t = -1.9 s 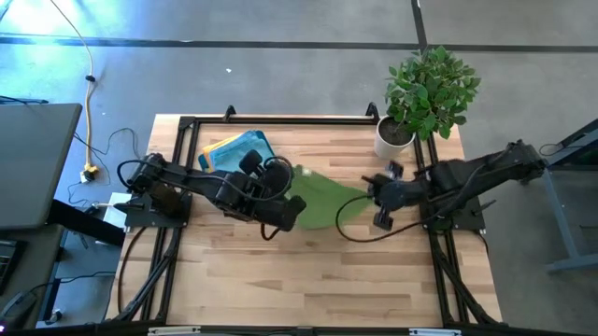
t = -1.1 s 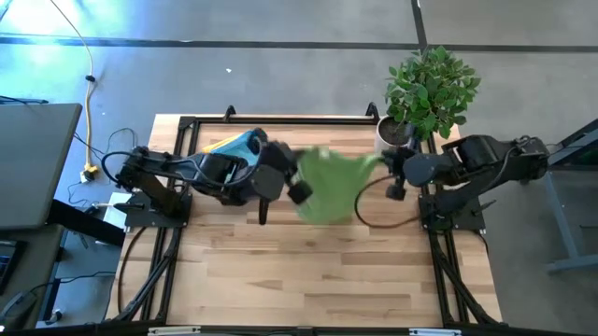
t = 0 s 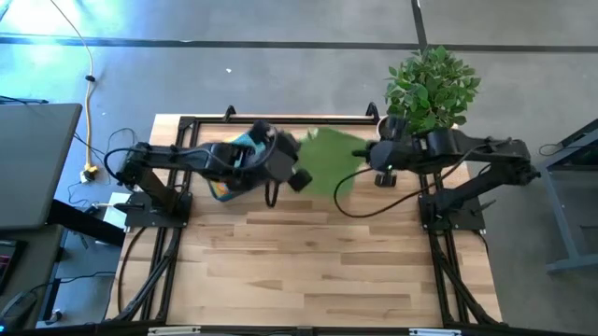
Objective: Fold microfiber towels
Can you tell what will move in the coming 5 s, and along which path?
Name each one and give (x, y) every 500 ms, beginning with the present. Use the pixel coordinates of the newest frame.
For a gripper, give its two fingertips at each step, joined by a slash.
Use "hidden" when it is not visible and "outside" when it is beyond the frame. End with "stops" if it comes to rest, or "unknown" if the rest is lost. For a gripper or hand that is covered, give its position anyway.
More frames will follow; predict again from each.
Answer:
green microfiber towel: (329, 161) (318, 203) (321, 227) (325, 240) (335, 206) (337, 196) (334, 187) (327, 169) (326, 214) stops
robot's left gripper: (300, 140)/(300, 140) (305, 218)/(305, 218) (303, 263)/(303, 263) (312, 254)/(312, 254) (305, 170)/(305, 170) (308, 181)/(308, 181) (302, 159)/(302, 159) (298, 176)/(298, 176) (304, 261)/(304, 261) (304, 249)/(304, 249) (290, 205)/(291, 205)
robot's right gripper: (373, 145)/(373, 145) (359, 222)/(359, 222) (360, 265)/(360, 265) (362, 253)/(362, 253) (366, 166)/(366, 166) (374, 180)/(374, 180) (374, 150)/(374, 150) (372, 160)/(372, 160) (368, 255)/(368, 255) (360, 242)/(360, 242) (352, 201)/(352, 201)

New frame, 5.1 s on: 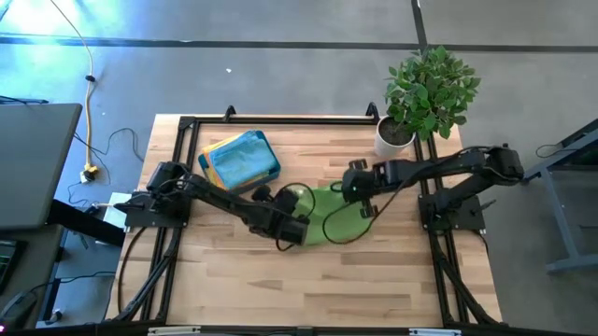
robot's left gripper: (289, 198)/(289, 199) (286, 195)/(286, 195) (272, 185)/(276, 189) (295, 201)/(295, 207) (299, 195)/(300, 201) (294, 213)/(296, 219) (300, 231)/(302, 237) (297, 216)/(300, 221) (297, 232)/(300, 238) (298, 238)/(301, 243) (299, 237)/(302, 242)
robot's right gripper: (352, 193)/(352, 193) (353, 190)/(352, 187) (364, 188)/(367, 181) (358, 217)/(364, 214) (362, 226)/(367, 223) (364, 216)/(369, 212) (367, 209)/(372, 205) (366, 209)/(377, 205) (364, 213)/(375, 209) (362, 215)/(373, 210) (365, 214)/(368, 213)

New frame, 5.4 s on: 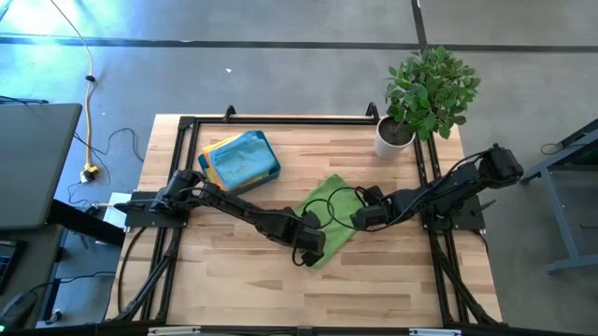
green microfiber towel: (328, 219) (328, 220) (320, 224) (309, 232) (299, 244) (286, 259) stops
robot's left gripper: (305, 235)/(308, 240) (302, 243)/(304, 249) (281, 225)/(282, 233) (254, 209)/(255, 218) (239, 198)/(239, 207) (237, 204)/(238, 213) (238, 203)/(238, 212) (237, 206)/(237, 215) (222, 242)/(220, 251) (248, 276)/(245, 283) (264, 277)/(261, 284)
robot's right gripper: (366, 213)/(366, 213) (364, 209)/(364, 209) (346, 219)/(346, 219) (313, 250)/(313, 250) (297, 261)/(297, 261) (276, 274)/(276, 274) (266, 271)/(267, 270) (266, 283)/(271, 273) (284, 289)/(286, 278) (291, 293)/(291, 283) (285, 304)/(286, 293)

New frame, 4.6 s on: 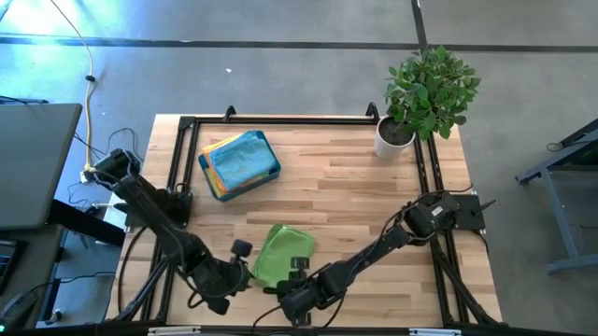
green microfiber towel: (282, 259) (282, 259) (282, 259) (284, 258) (290, 256) (299, 245) (311, 210) (302, 160) (278, 138) (279, 129) (280, 126)
robot's left gripper: (254, 279)/(251, 286) (264, 276)/(261, 284) (264, 272)/(258, 282) (266, 269)/(264, 273) (267, 273)/(267, 273) (280, 274)/(280, 274) (310, 217)/(310, 217) (303, 151)/(303, 151) (279, 126)/(280, 126) (280, 117)/(281, 117) (282, 116)/(282, 116)
robot's right gripper: (289, 297)/(289, 286) (285, 304)/(286, 293) (286, 299)/(286, 288) (293, 296)/(293, 285) (310, 280)/(310, 273) (341, 256)/(343, 249) (357, 251)/(360, 244) (358, 247)/(361, 240) (361, 229)/(364, 223) stops

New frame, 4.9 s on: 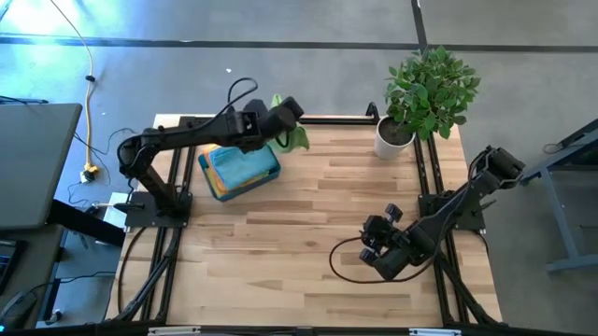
green microfiber towel: (280, 126) hidden (249, 131) (274, 122) (260, 138) (246, 154) (237, 163) stops
robot's left gripper: (283, 117)/(283, 117) (236, 133)/(236, 133) (252, 134)/(252, 134) (266, 118)/(266, 117) (235, 166)/(235, 166) (221, 172)/(221, 172) (210, 183)/(218, 185) (238, 181)/(244, 188) (225, 178)/(225, 187) (212, 197)/(209, 209) (219, 207)/(220, 217)
robot's right gripper: (360, 230)/(363, 225) (359, 232)/(362, 226) (357, 232)/(360, 226) (354, 235)/(358, 230) (353, 233)/(356, 228) (354, 236)/(356, 230) (354, 238)/(357, 232) (364, 217)/(367, 212) (377, 186)/(380, 180) (378, 183)/(381, 179) (371, 197)/(373, 193)

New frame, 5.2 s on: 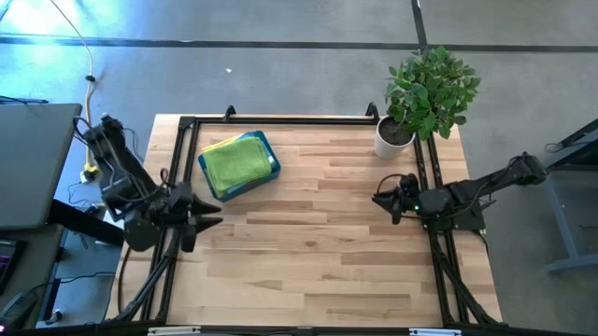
robot's left gripper: (222, 210)/(223, 219) (234, 224)/(235, 232) (250, 226)/(252, 234) (261, 230)/(260, 240) (244, 206)/(243, 217) (231, 188)/(231, 197) (232, 199)/(231, 207) stops

